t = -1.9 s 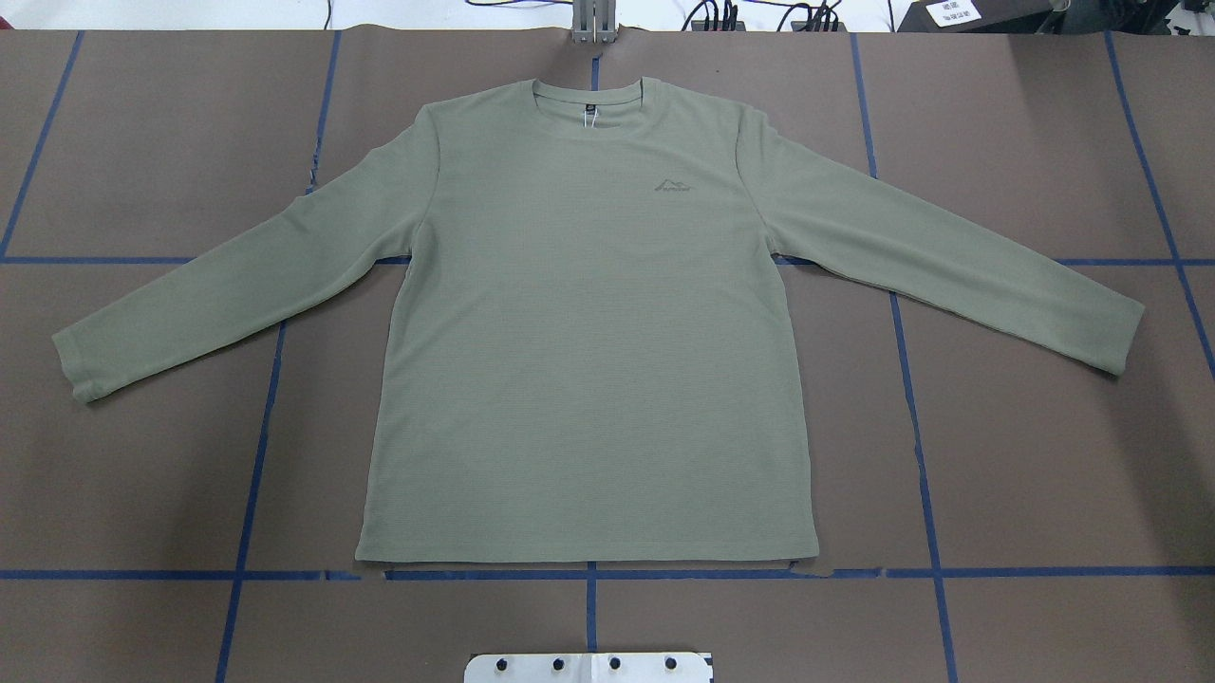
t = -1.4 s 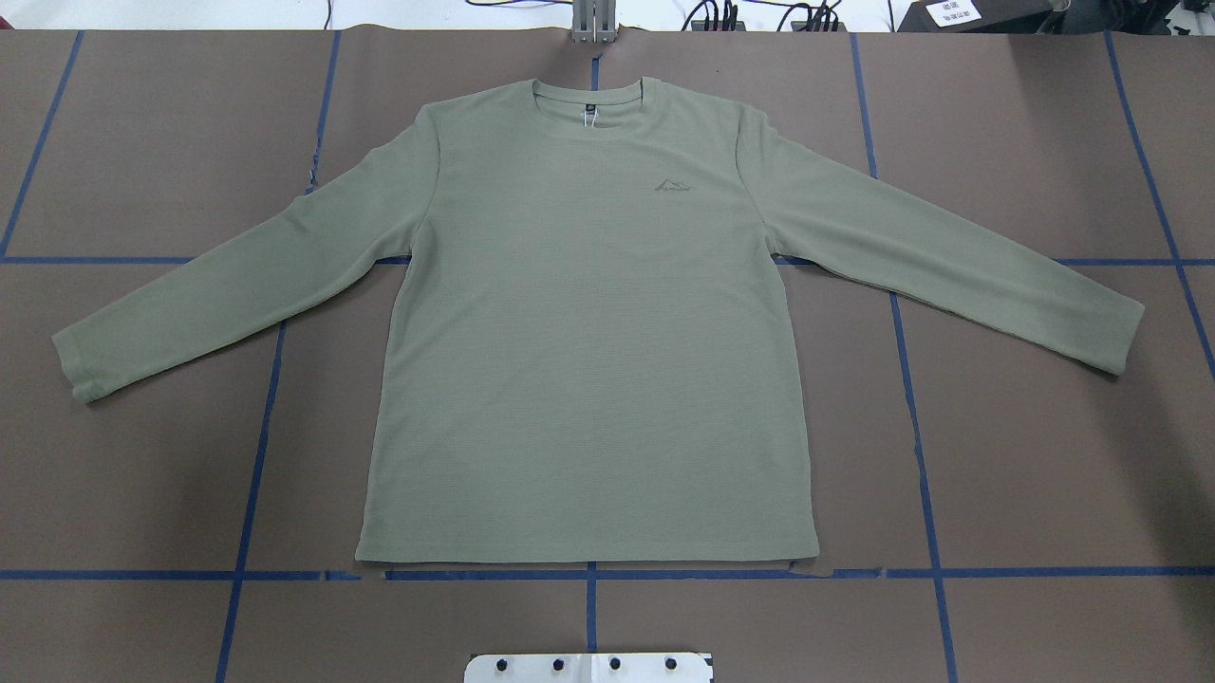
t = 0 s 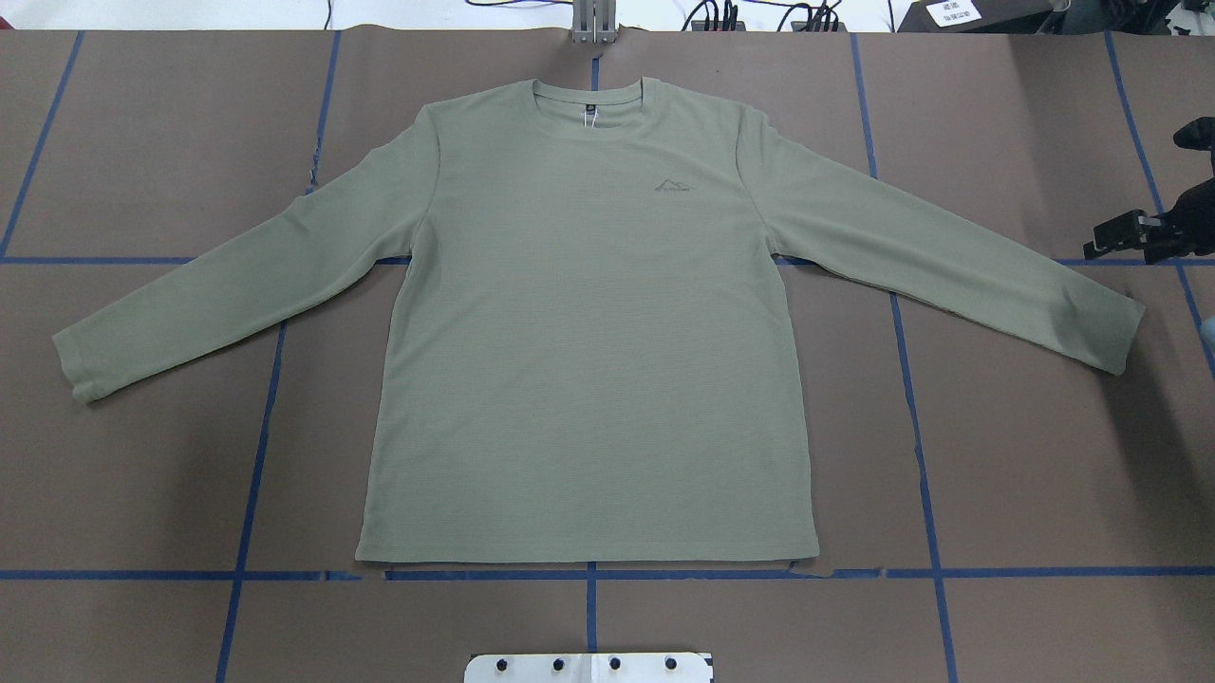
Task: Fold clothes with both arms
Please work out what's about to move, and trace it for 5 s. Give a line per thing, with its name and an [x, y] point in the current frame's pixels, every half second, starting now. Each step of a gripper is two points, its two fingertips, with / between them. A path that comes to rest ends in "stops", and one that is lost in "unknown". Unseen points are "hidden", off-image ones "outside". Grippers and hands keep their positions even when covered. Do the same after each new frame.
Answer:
green long-sleeve shirt: [592, 319] [592, 319] [592, 319] [592, 319] [591, 318] [583, 315] [566, 315] [559, 319] [552, 322] stops
robot's right gripper: [1085, 257]/[1141, 261] [1099, 297]/[1152, 300] [1100, 304]/[1137, 305] [1108, 297]/[1109, 297] [1086, 262]/[1088, 262] [1009, 183]/[1011, 184] [836, 101]/[838, 101] [685, 11]/[687, 12] [554, 74]/[556, 74] [491, 146]/[493, 147] [466, 142]/[468, 143]

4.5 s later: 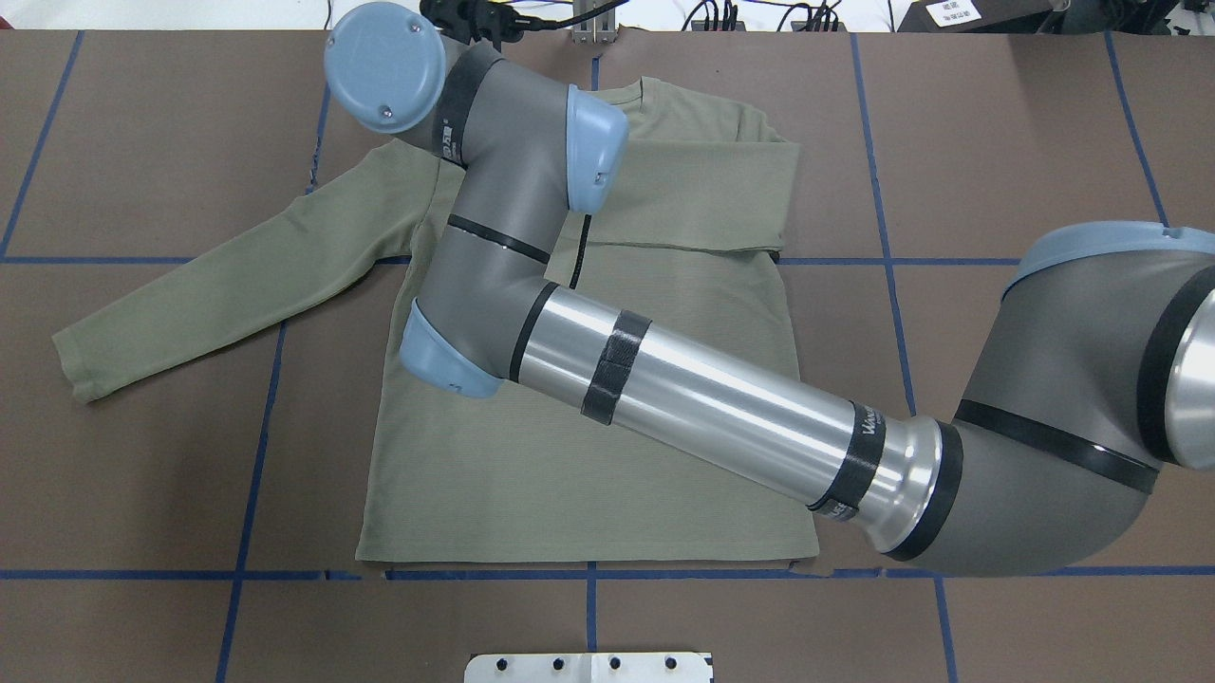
robot's left gripper: outside outside outside outside outside outside/[29, 268] [21, 310]/[71, 314] [37, 325]/[80, 328] [45, 334]/[85, 338] [64, 338]/[79, 340] [75, 336]/[77, 336]
robot's right gripper: [492, 145]/[494, 146] [466, 142]/[468, 143] [439, 128]/[477, 137] [481, 82]/[556, 96] [681, 54]/[757, 57] [828, 96]/[901, 86] [847, 103]/[920, 91] stops

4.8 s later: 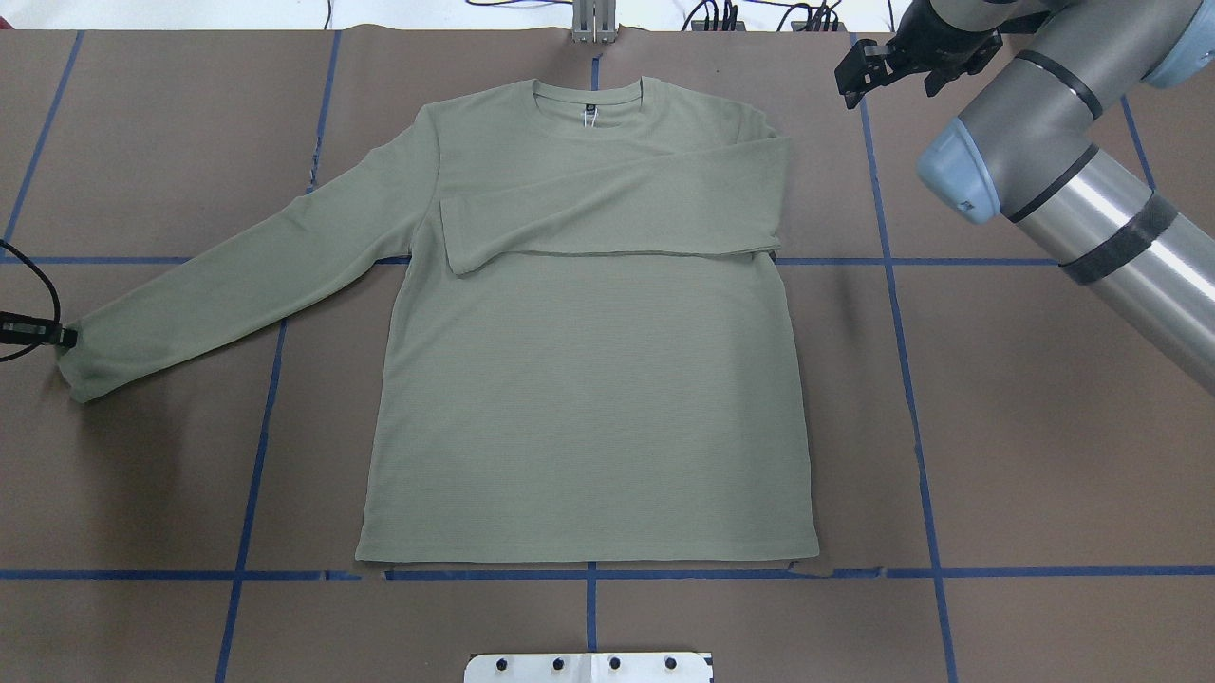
green long-sleeve shirt: [549, 324] [549, 324] [555, 323] [566, 323] [579, 325] [585, 328] stops
robot's left gripper: [67, 339]/[77, 340] [87, 329]/[89, 329] [150, 266]/[153, 266] [260, 153]/[263, 153] [412, 79]/[415, 79] [583, 124]/[586, 123] [666, 177]/[669, 177] [704, 220]/[707, 220] [718, 233]/[741, 231] [679, 238]/[750, 232] [565, 212]/[633, 214]
robot's right gripper: [849, 103]/[922, 91] [855, 107]/[928, 96] [884, 118]/[957, 107] [947, 112]/[1019, 99] [979, 113]/[1051, 98] [983, 113]/[1055, 98] [984, 114]/[1056, 99] [984, 114]/[1055, 99] [983, 114]/[1055, 99] [982, 117]/[1053, 102] [939, 140]/[1010, 134]

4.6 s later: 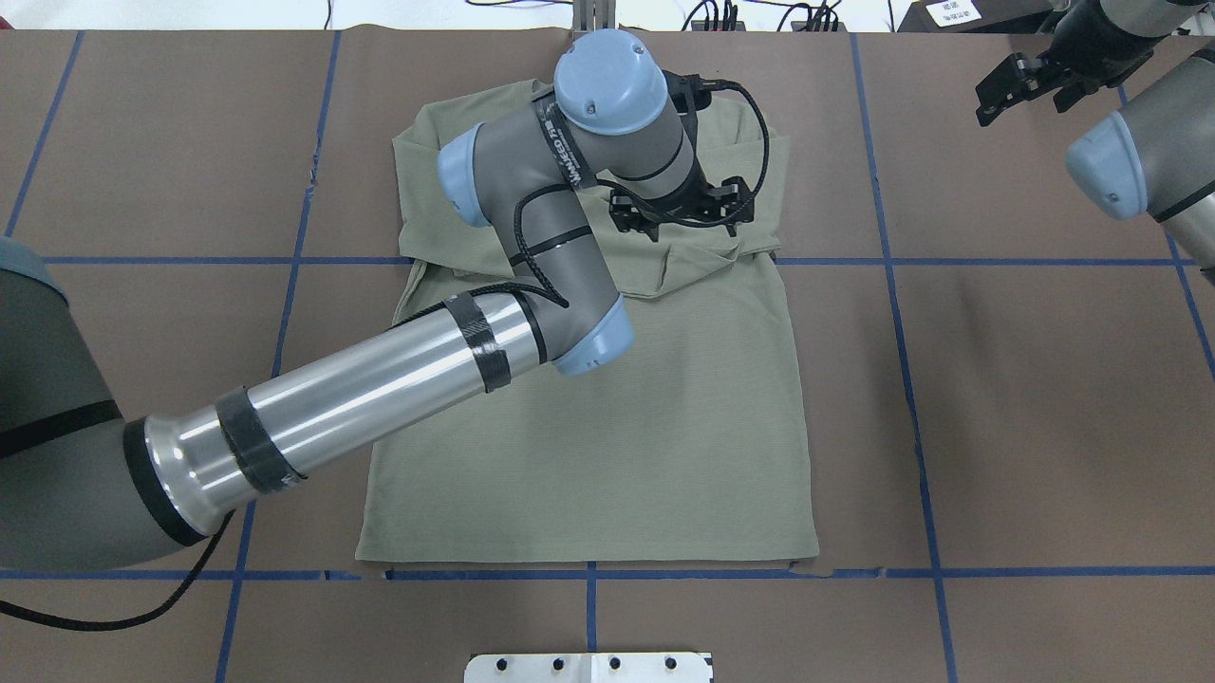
robot's left gripper: [662, 234]/[733, 230] [536, 212]/[603, 213] [408, 243]/[473, 244] [331, 302]/[396, 304] [286, 372]/[349, 378] [315, 445]/[378, 441] [349, 516]/[399, 505] [352, 543]/[402, 534] [347, 553]/[393, 545] [361, 556]/[386, 552] [364, 557]/[385, 553]
robot's right gripper: [980, 120]/[1051, 106] [920, 154]/[992, 151] [850, 260]/[925, 267] [828, 383]/[901, 400] [820, 444]/[891, 462] [815, 463]/[880, 492] stops

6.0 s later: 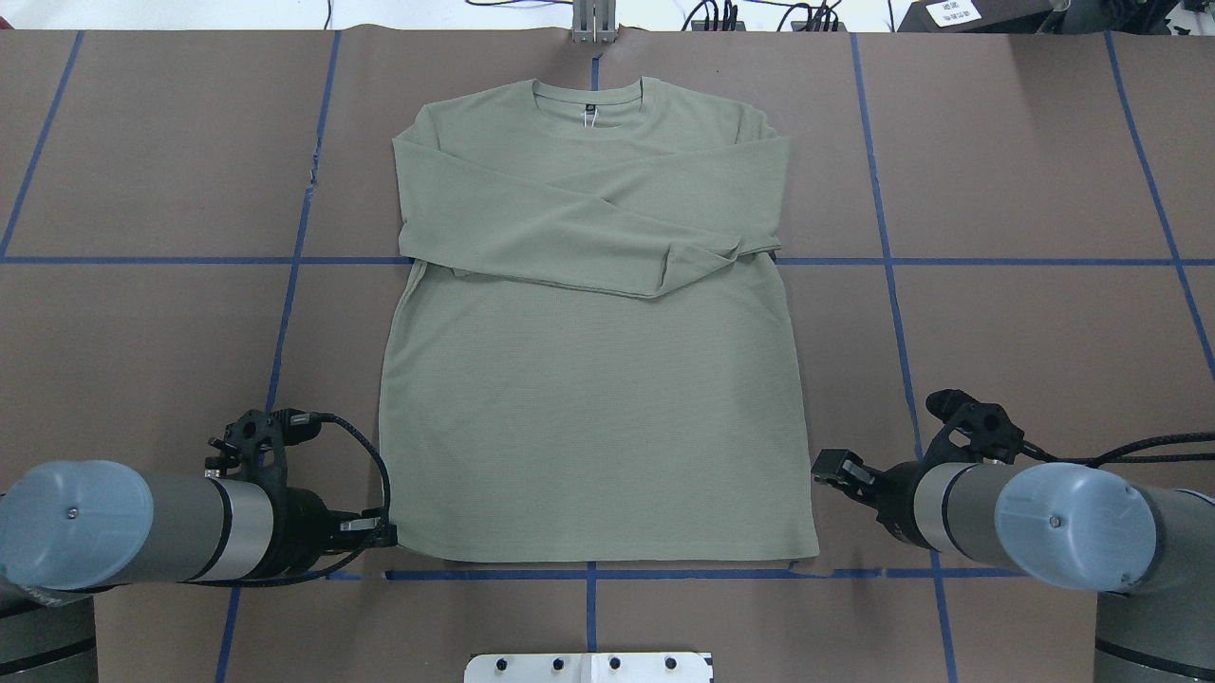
green long-sleeve shirt: [594, 330] [594, 330] [594, 330] [594, 330] [594, 330] [595, 331] [596, 342] [598, 376] [599, 409] [599, 419] [597, 375]
robot's left gripper: [393, 535]/[395, 535] [397, 523]/[399, 523] [398, 520]/[400, 520] [395, 521]/[397, 520] [394, 521]/[396, 520] [392, 521]/[395, 521] [392, 522]/[395, 522] [372, 554]/[375, 553] [293, 633]/[297, 632] [389, 471]/[392, 470] [375, 285]/[378, 285]
robot's right gripper: [819, 475]/[876, 510] [798, 505]/[852, 536] [779, 518]/[829, 546] [784, 528]/[826, 550] [789, 531]/[824, 549] [798, 538]/[811, 545] [809, 553]/[812, 555] [830, 567]/[833, 568] [881, 612]/[885, 615] [867, 505]/[871, 506] [832, 337]/[835, 339]

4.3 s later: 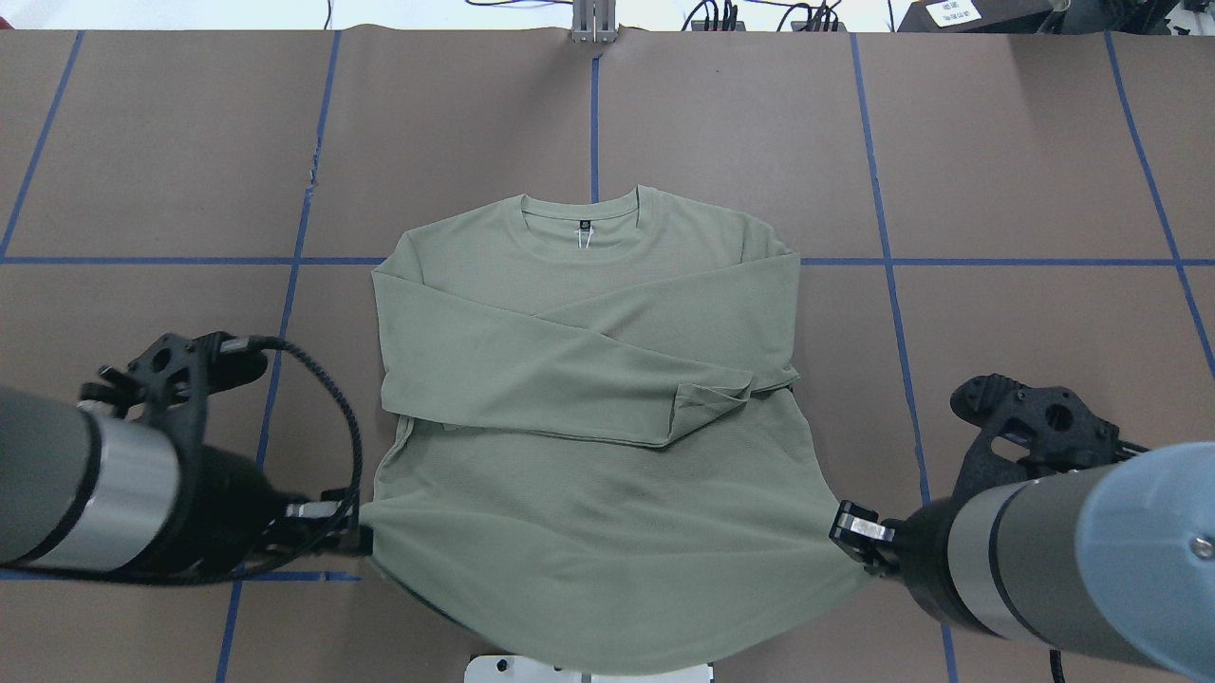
green long-sleeve shirt: [600, 433] [597, 389] [595, 345] [592, 326] stops
robot's left gripper: [362, 544]/[365, 543] [379, 328]/[382, 328] [391, 239]/[393, 239] [402, 218]/[405, 218] [393, 220]/[395, 220] [391, 218]/[394, 218] [362, 234]/[415, 236] [318, 308]/[383, 312] [349, 392]/[412, 393] [372, 402]/[423, 399] [400, 400]/[412, 399]
robot's right gripper: [874, 560]/[878, 562] [846, 374]/[850, 375] [800, 283]/[803, 284] [780, 216]/[782, 217] [778, 197]/[780, 198] [775, 195]/[785, 198] [772, 165]/[824, 177] [775, 160]/[841, 174] stops

